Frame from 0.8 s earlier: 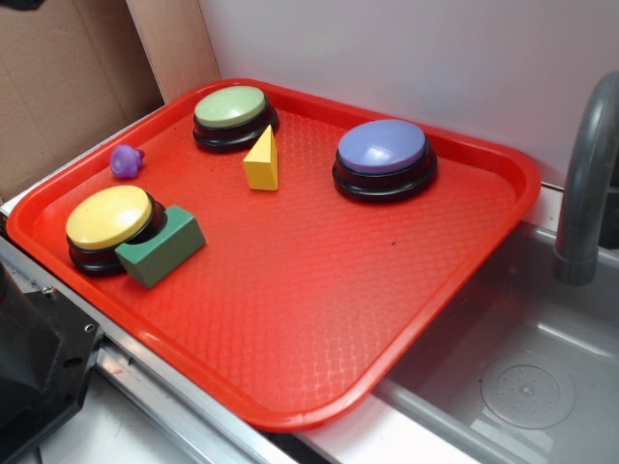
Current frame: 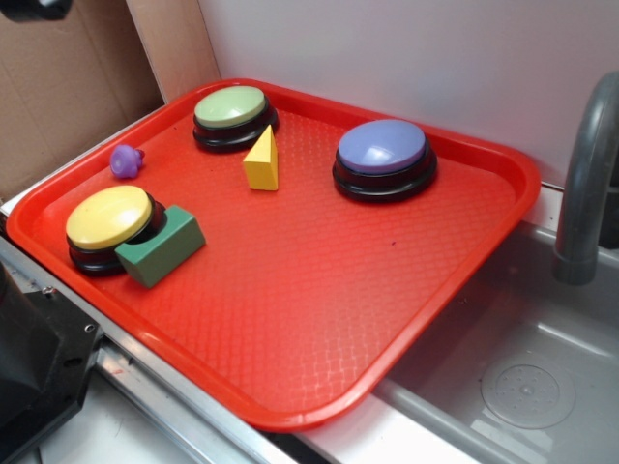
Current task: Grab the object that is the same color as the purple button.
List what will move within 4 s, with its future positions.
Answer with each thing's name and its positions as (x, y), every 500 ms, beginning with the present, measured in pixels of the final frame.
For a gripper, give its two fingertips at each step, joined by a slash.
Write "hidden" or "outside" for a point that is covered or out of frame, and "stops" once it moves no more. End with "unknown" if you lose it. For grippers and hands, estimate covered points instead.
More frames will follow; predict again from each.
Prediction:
small purple toy: (127, 161) (127, 161) (127, 161) (127, 161) (127, 161) (124, 162) (116, 146) (102, 104) (106, 77)
robot's right gripper: outside/(47, 15) (6, 61)/(92, 48) (29, 104)/(103, 78) (62, 141)/(122, 111) (94, 175)/(149, 146) (106, 185)/(157, 157) (108, 175)/(146, 159) (93, 118)/(136, 105) (101, 91)/(146, 84)

